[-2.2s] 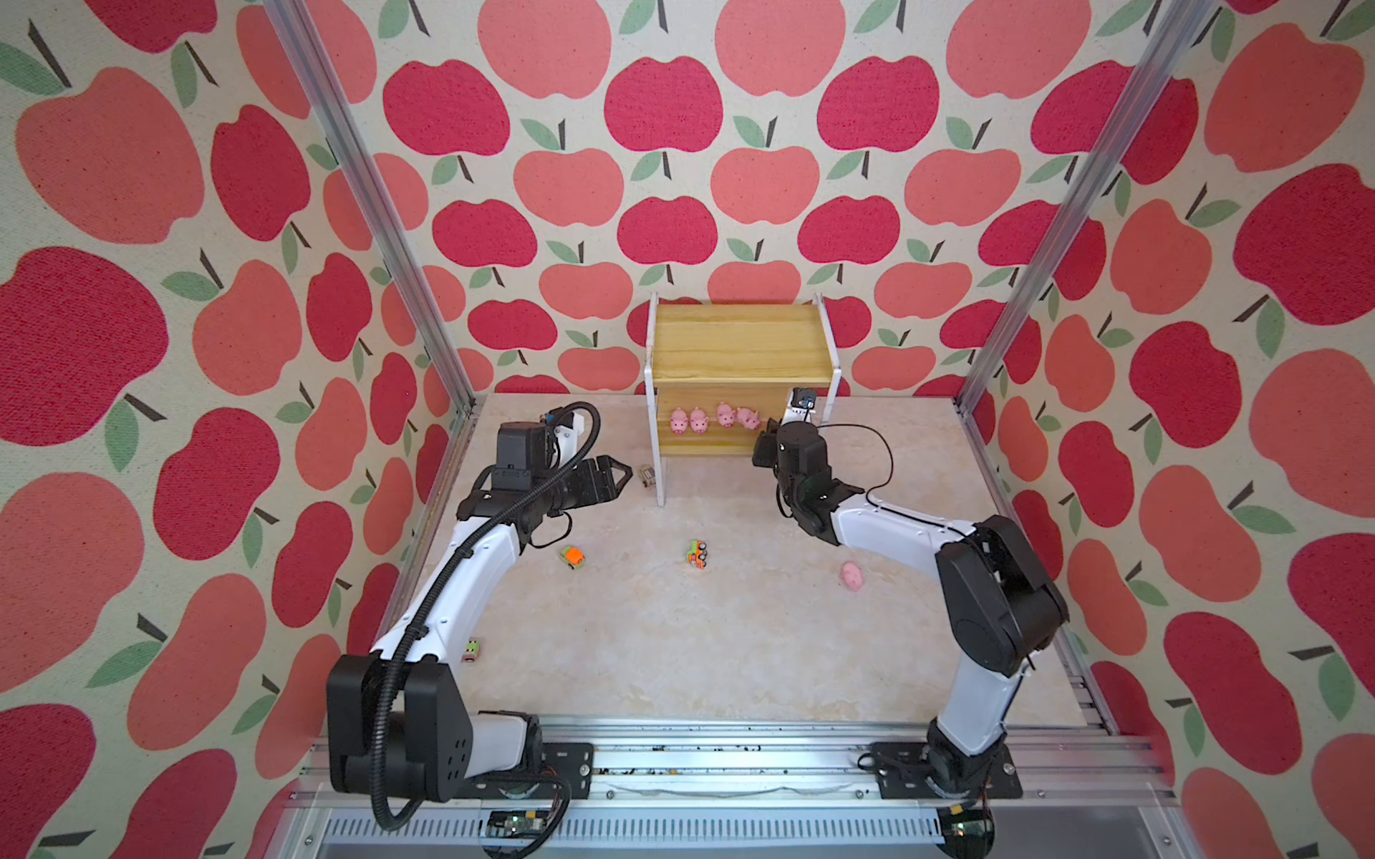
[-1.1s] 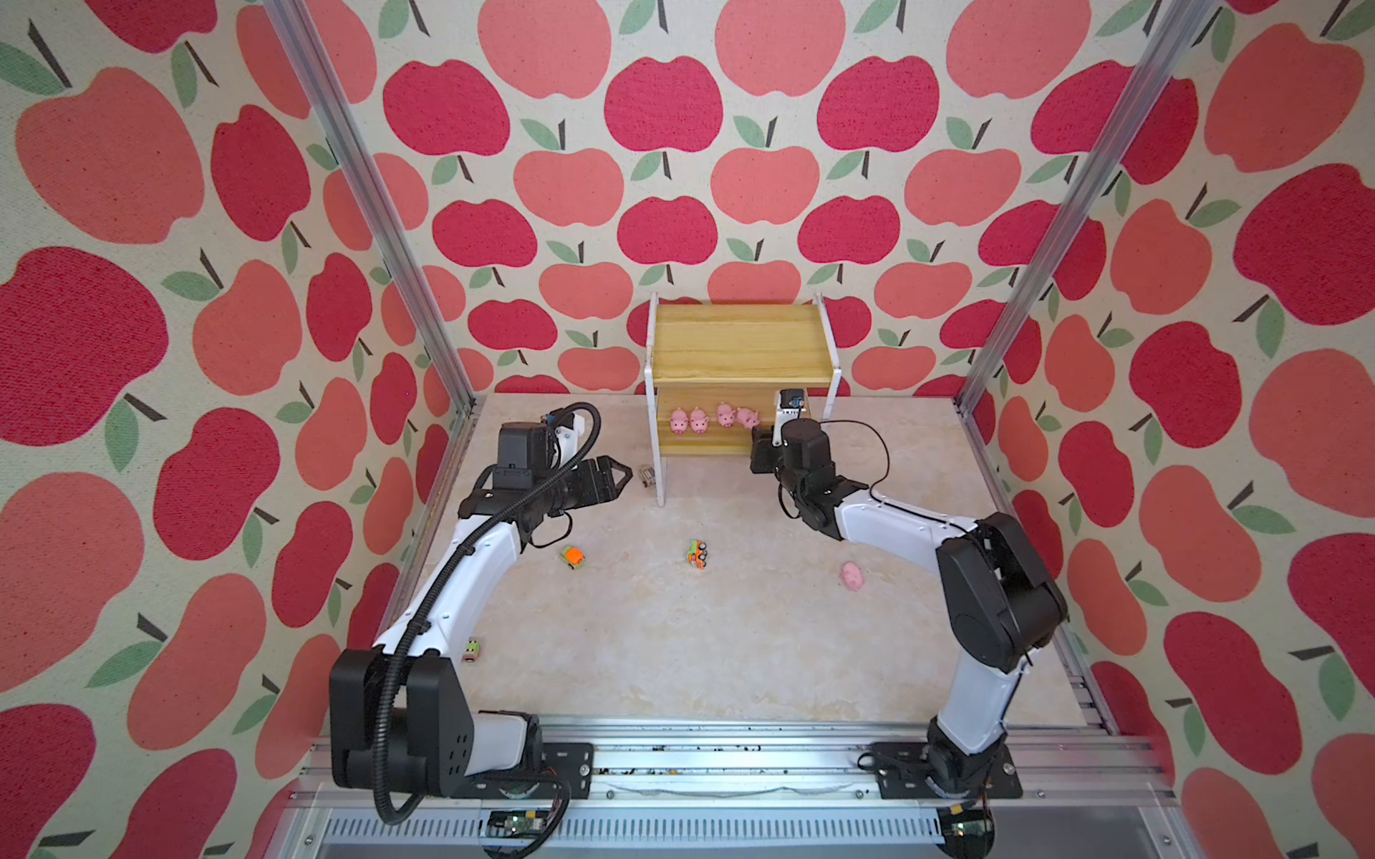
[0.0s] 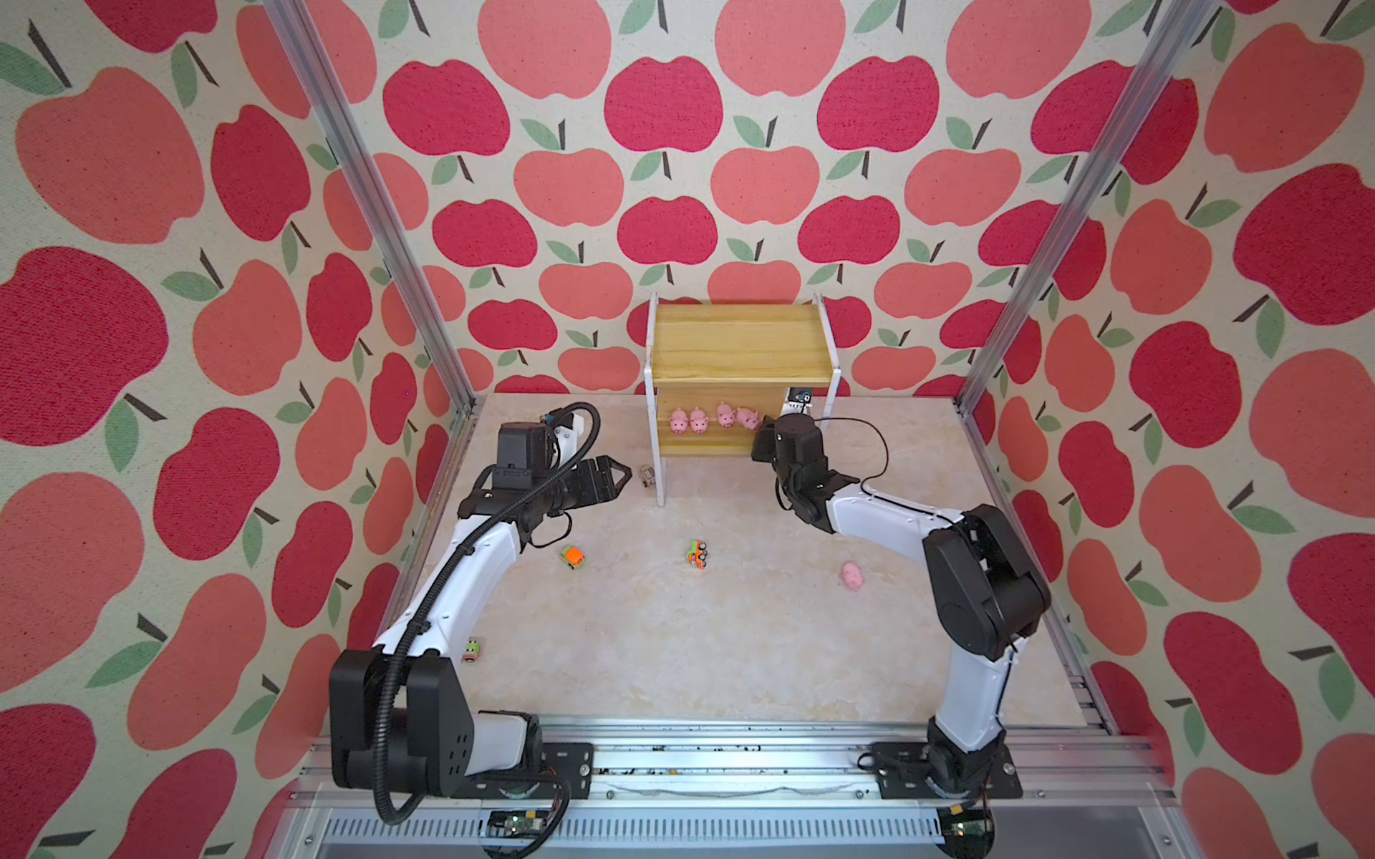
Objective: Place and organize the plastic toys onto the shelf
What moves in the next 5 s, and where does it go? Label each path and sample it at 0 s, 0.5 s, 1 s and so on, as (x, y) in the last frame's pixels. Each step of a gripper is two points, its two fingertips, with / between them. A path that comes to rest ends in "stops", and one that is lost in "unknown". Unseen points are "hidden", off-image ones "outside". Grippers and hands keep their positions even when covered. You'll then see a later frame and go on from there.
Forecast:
robot's right gripper: (765, 418)/(780, 420) (757, 420)/(773, 421) (755, 421)/(771, 421) (753, 422)/(769, 422) (750, 426)/(766, 426) (752, 428)/(770, 427) (761, 425)/(784, 424) (749, 416)/(782, 417) (745, 422)/(778, 419) (754, 443)/(787, 435) (792, 480)/(823, 473)

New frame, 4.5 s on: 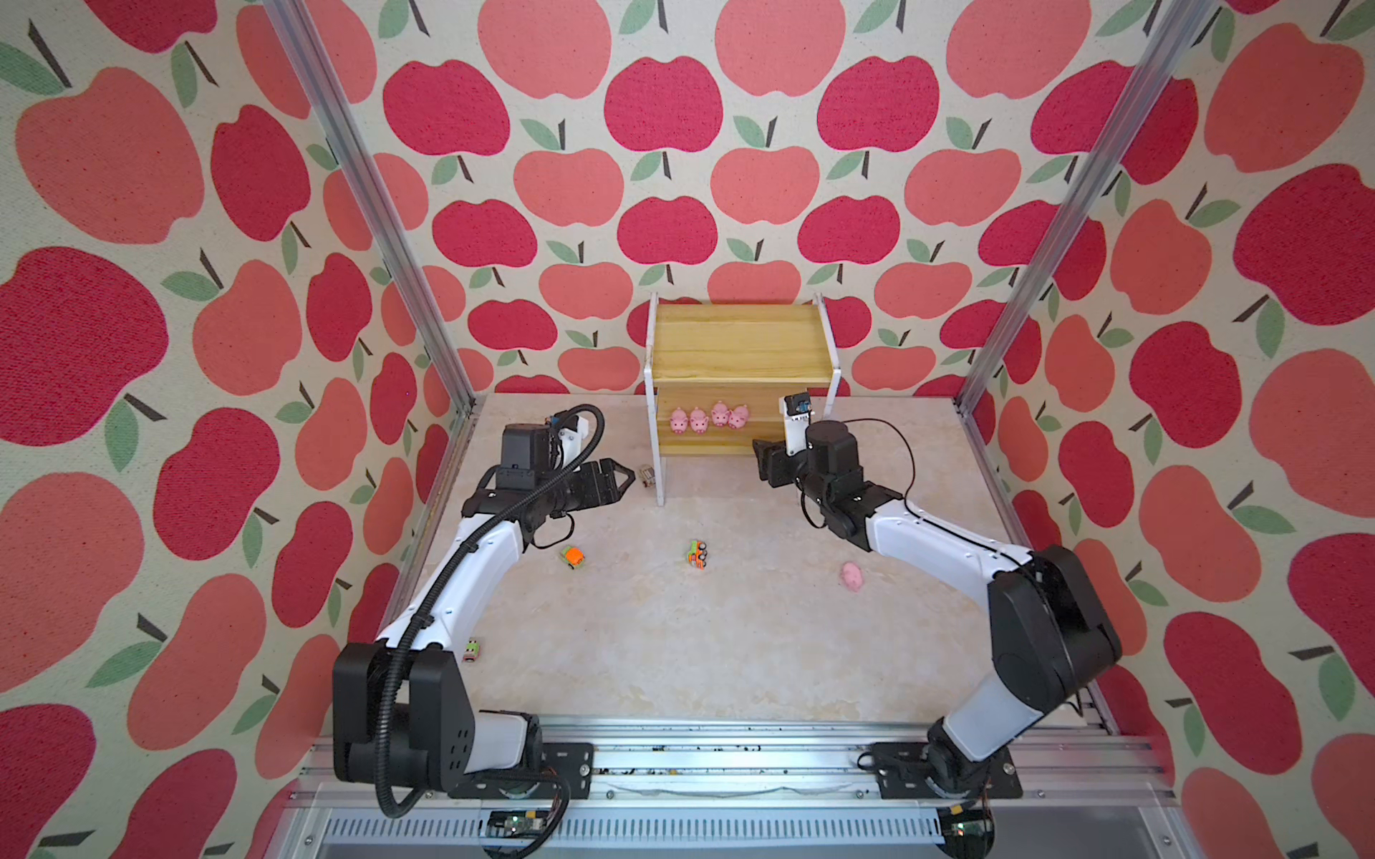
pink toy pig: (851, 576) (851, 576) (851, 576) hidden hidden hidden hidden (785, 573) stops
robot's left gripper: (603, 483)/(634, 476) (613, 489)/(644, 484) (597, 485)/(625, 476) (596, 487)/(625, 477) (607, 494)/(637, 485) (603, 493)/(634, 486) (600, 507)/(632, 500) (604, 510)/(636, 503) stops
robot's right gripper: (754, 443)/(787, 435) (792, 480)/(822, 473) (862, 424)/(876, 431) (847, 530)/(873, 538) (842, 588)/(871, 587) (823, 570)/(829, 569) (757, 591)/(771, 592) (806, 584)/(830, 583) (797, 590)/(821, 586) (794, 597)/(818, 592) (799, 572)/(823, 567)

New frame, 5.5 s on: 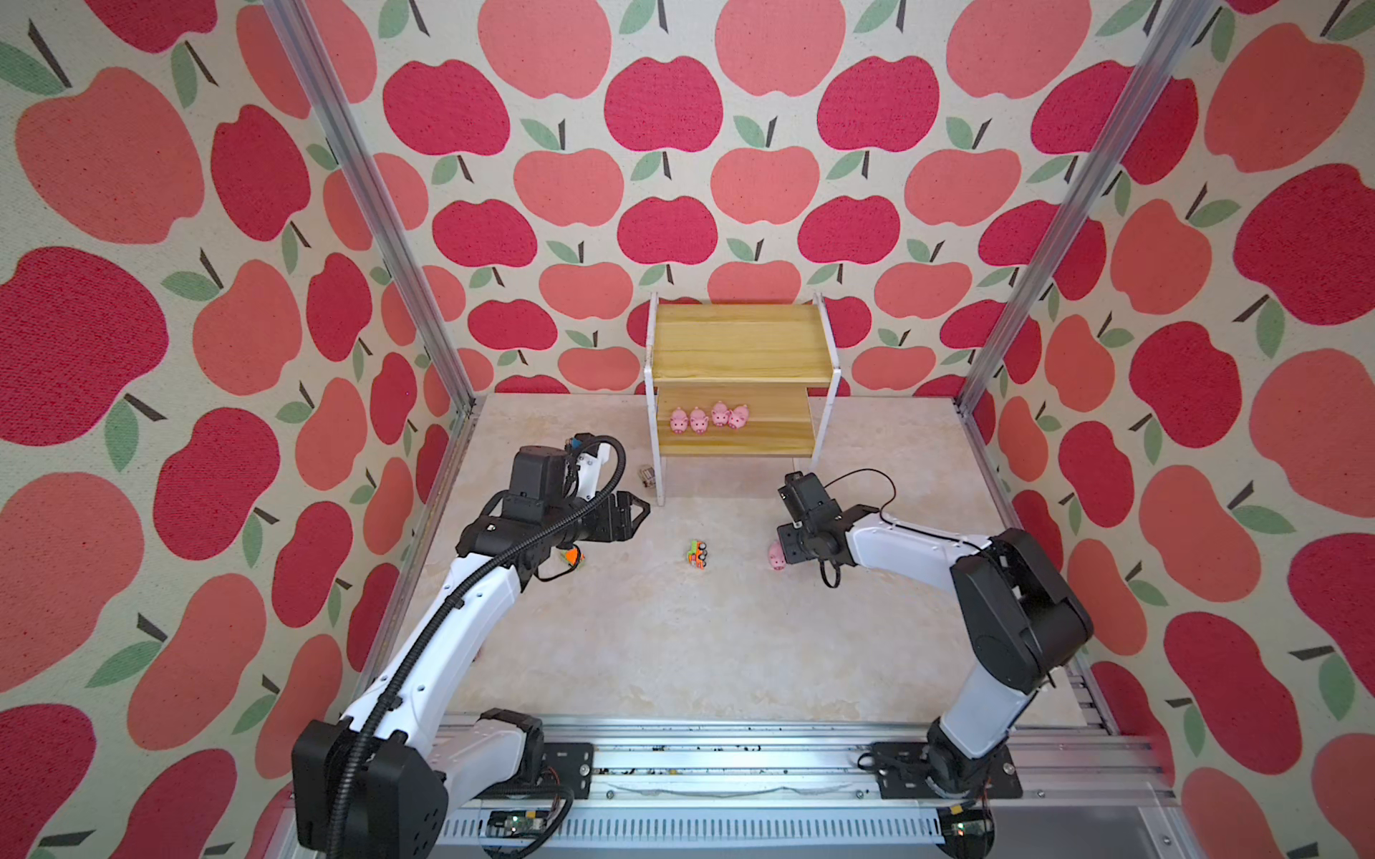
pink toy pig: (776, 554) (776, 554) (775, 553) (774, 548) (772, 545) (773, 545) (776, 545) (771, 539) (761, 502) (756, 440) hidden
robot's right gripper: (788, 542)/(816, 535) (785, 574)/(815, 569) (765, 578)/(792, 575) (774, 565)/(779, 565) (780, 551)/(793, 548) (752, 564)/(780, 567) (751, 549)/(776, 556) (782, 555)/(784, 555) (764, 531)/(766, 531) (759, 453)/(761, 453) (764, 437)/(767, 437)

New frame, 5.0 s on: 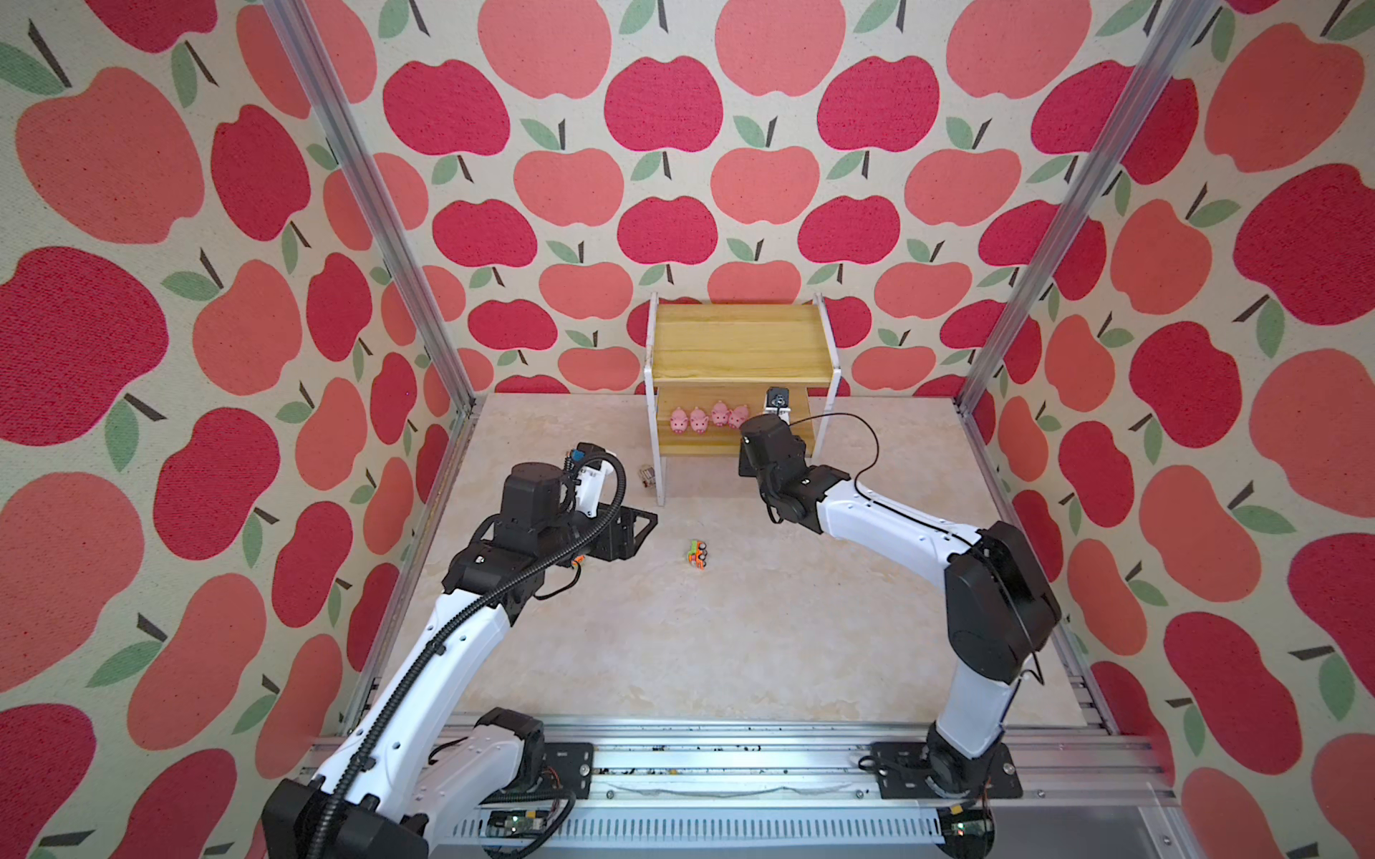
robot's left gripper: (621, 512)/(656, 519) (621, 512)/(656, 519) (621, 512)/(656, 519) (621, 514)/(656, 521) (621, 514)/(656, 521) (621, 514)/(656, 521) (616, 513)/(651, 519) (583, 514)/(621, 500) (554, 542)/(597, 505) (562, 531)/(603, 483) (567, 516)/(605, 466)
robot's right gripper: (764, 437)/(767, 437) (766, 427)/(769, 428) (760, 427)/(767, 428) (754, 425)/(767, 425) (758, 439)/(788, 438) (769, 444)/(787, 442) (780, 453)/(798, 451) (786, 475)/(810, 472) (722, 545)/(749, 533) (682, 577)/(708, 559) (690, 561)/(722, 545)

